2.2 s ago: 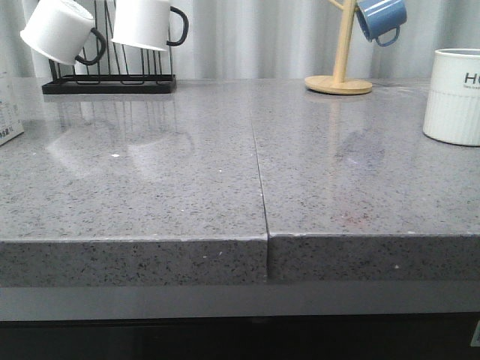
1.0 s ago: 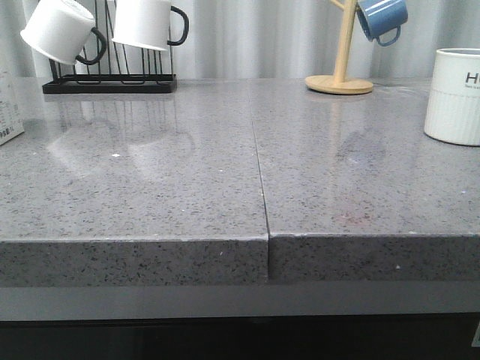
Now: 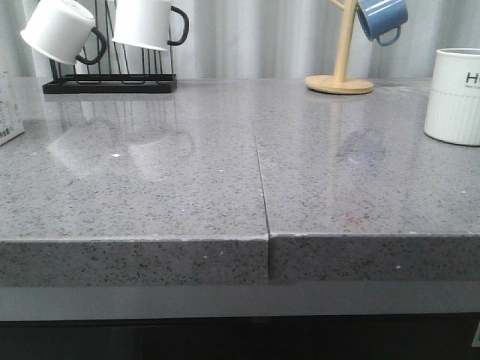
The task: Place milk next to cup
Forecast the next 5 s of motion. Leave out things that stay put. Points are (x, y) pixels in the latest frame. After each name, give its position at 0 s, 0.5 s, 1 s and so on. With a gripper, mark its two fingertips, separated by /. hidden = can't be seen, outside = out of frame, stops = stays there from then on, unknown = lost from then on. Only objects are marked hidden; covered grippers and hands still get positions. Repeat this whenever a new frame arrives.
white HOME mug: (462, 97) (462, 97) (462, 97) (465, 95) (445, 80) (371, 54) (289, 81) (274, 93) (271, 96) stops
robot's right gripper: outside outside outside outside outside (410, 53)/(412, 53) (314, 85)/(316, 85) (311, 95)/(314, 95) (302, 98)/(321, 99) (305, 109)/(334, 108) (386, 45)/(422, 47)

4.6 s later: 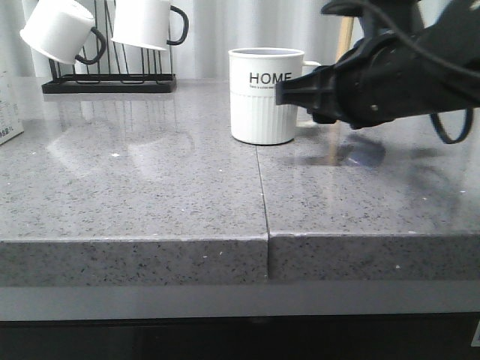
robot's right gripper: (308, 104)/(338, 104) (421, 22)/(457, 24) outside stops

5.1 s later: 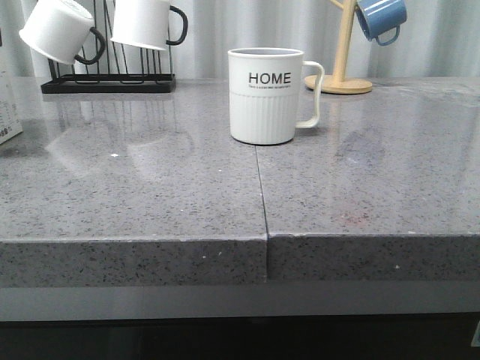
blue and white milk carton: (6, 103) (5, 103) (27, 75) (113, 60) (152, 62) (169, 67) (169, 72) stops
robot's left gripper: outside outside outside/(24, 2) outside outside (159, 12)/outside outside (141, 22)/outside outside outside outside

